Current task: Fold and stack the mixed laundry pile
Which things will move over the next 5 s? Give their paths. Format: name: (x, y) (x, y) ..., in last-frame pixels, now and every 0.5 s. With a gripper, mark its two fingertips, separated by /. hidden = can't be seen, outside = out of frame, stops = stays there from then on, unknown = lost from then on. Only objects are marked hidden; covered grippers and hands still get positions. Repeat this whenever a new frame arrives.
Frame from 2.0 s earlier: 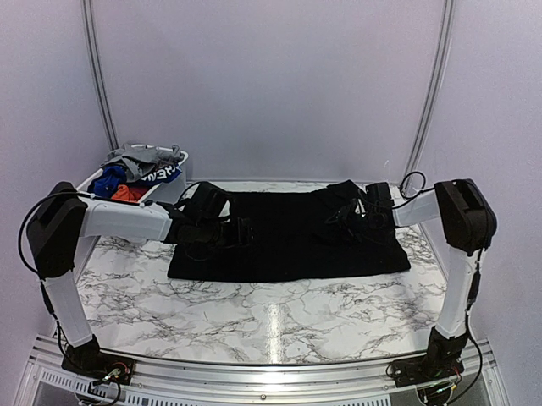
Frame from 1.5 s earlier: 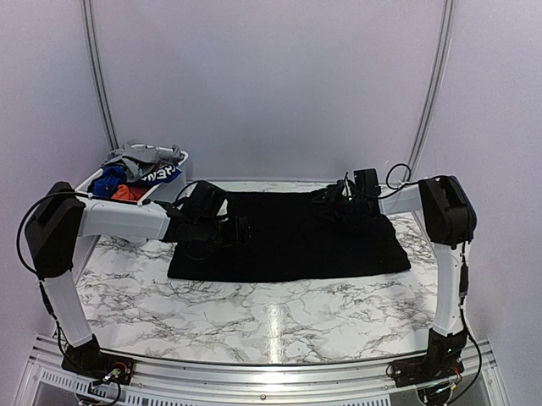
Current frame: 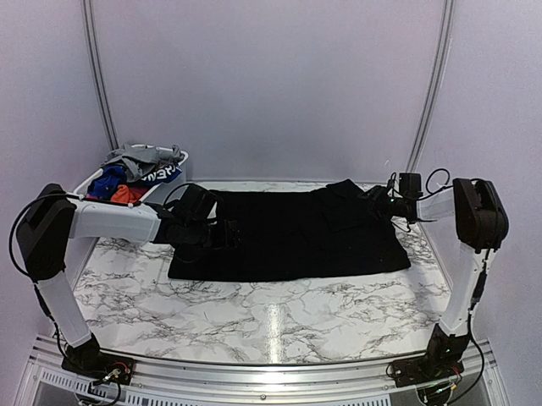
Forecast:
black t-shirt: (290, 236) (290, 236) (290, 236) (290, 236) (290, 236) (290, 236) (290, 236) (286, 244) (282, 255) (282, 259) (282, 270)
robot's left gripper: (219, 244)/(244, 239) (217, 246)/(241, 241) (217, 245)/(241, 241) (216, 244)/(241, 239) (215, 243)/(240, 238) (198, 248)/(227, 244) (191, 263)/(220, 265) (182, 277)/(209, 277) (178, 274)/(208, 274) (181, 273)/(211, 274) (178, 290)/(206, 294)
robot's right gripper: (359, 196)/(367, 209) (335, 216)/(344, 228) (336, 224)/(341, 232) (338, 224)/(339, 226) (342, 205)/(344, 212) (363, 179)/(371, 191) (365, 240)/(376, 251) (384, 267)/(395, 279) (379, 251)/(390, 262) (370, 255)/(380, 267) (380, 280)/(391, 294)

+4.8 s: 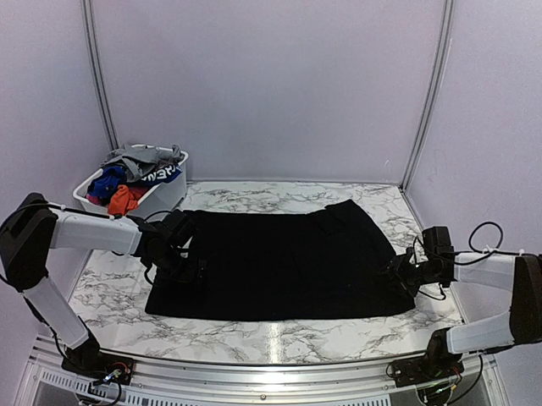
robot's left gripper: (177, 282)/(206, 284) (176, 288)/(206, 291) (195, 255)/(226, 256) (194, 246)/(226, 245) (194, 247)/(225, 247) (195, 244)/(225, 243) (194, 245)/(225, 244) (189, 243)/(219, 240) (189, 233)/(218, 230) (188, 245)/(216, 243) (183, 246)/(211, 244)
robot's right gripper: (378, 275)/(388, 288) (389, 253)/(400, 266) (339, 193)/(352, 197) (316, 196)/(329, 196) (320, 209)/(333, 208) (326, 215)/(332, 214) (343, 200)/(344, 200) (364, 193)/(371, 200) (360, 196)/(368, 203) (357, 220)/(368, 230) (361, 212)/(370, 219)

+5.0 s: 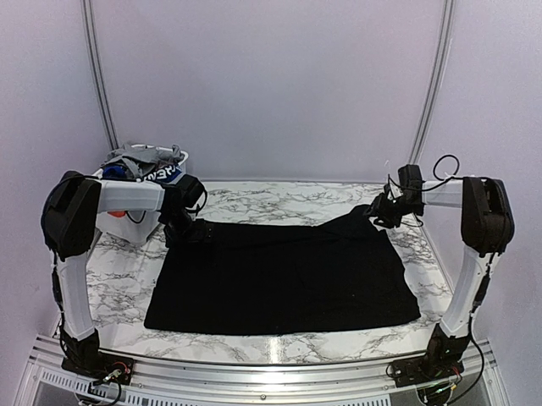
black t-shirt: (285, 277) (285, 276) (284, 275) (284, 274) (284, 273) (284, 272) (284, 271) (293, 267) stops
robot's left gripper: (182, 247)/(211, 245) (186, 237)/(214, 234) (186, 238)/(214, 235) (184, 237)/(213, 234) (185, 235)/(213, 231) (186, 230)/(214, 226) (188, 231)/(216, 227) (187, 230)/(215, 228) (190, 204)/(217, 202) (190, 206)/(212, 207) (189, 207)/(209, 208)
robot's right gripper: (364, 214)/(373, 222) (349, 227)/(357, 234) (341, 222)/(342, 224) (334, 209)/(336, 213) (318, 190)/(318, 190) (318, 176)/(326, 188) (336, 207)/(345, 216) (359, 208)/(368, 217) (362, 193)/(372, 201) (362, 200)/(372, 204) (358, 206)/(362, 206)

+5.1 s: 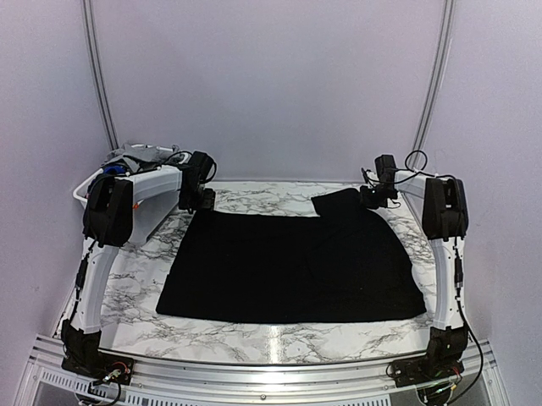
robot's left gripper: (190, 207)/(209, 208) (191, 212)/(208, 212) (187, 210)/(204, 209) (189, 209)/(201, 208) (194, 209)/(204, 208) (196, 210)/(205, 208) (197, 211)/(198, 211) (196, 209)/(196, 209) (191, 208)/(191, 208) (182, 217)/(182, 217) (188, 204)/(188, 204)
robot's right gripper: (360, 206)/(361, 206) (359, 207)/(359, 207) (359, 207)/(359, 207) (359, 207)/(359, 207) (358, 207)/(358, 207) (358, 207)/(358, 207) (357, 207)/(357, 207) (364, 190)/(364, 190) (372, 201)/(372, 201) (380, 209)/(381, 209) (385, 199)/(385, 199)

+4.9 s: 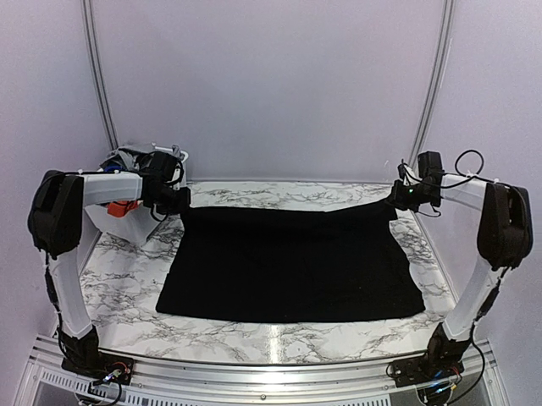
black t-shirt: (292, 265) (293, 262) (292, 273) (291, 278) stops
robot's left gripper: (186, 207)/(186, 207) (193, 198)/(193, 198) (183, 221)/(183, 221) (180, 237)/(180, 237) (171, 242)/(183, 243) (178, 221)/(194, 222) (180, 247)/(195, 249) (169, 251)/(184, 254) (183, 230)/(202, 234) (210, 225)/(229, 231) (246, 231)/(265, 242)
robot's right gripper: (386, 201)/(386, 201) (383, 190)/(384, 190) (391, 221)/(391, 221) (390, 245)/(390, 245) (389, 260)/(392, 262) (386, 230)/(399, 237) (385, 248)/(393, 252) (384, 272)/(391, 276) (372, 230)/(386, 238) (350, 242)/(361, 246) (354, 280)/(363, 285)

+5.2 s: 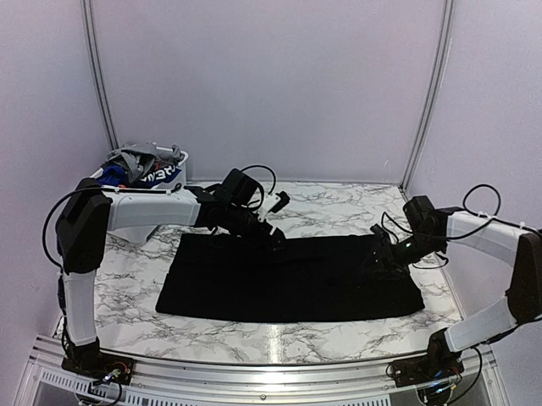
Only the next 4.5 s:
robot's left gripper: (268, 233)/(287, 248) (313, 256)/(327, 272) (322, 270)/(336, 282) (325, 274)/(336, 283) (326, 277)/(334, 283) (330, 280)/(330, 280) (331, 277)/(331, 277) (329, 278)/(329, 278) (321, 276)/(329, 284) (263, 236)/(279, 241)
robot's right gripper: (359, 270)/(370, 276) (380, 253)/(391, 259) (376, 254)/(386, 259) (373, 255)/(380, 259) (373, 258)/(379, 260) (377, 261)/(377, 261) (385, 257)/(386, 257) (389, 273)/(389, 273) (386, 283)/(389, 284) (372, 241)/(382, 248)

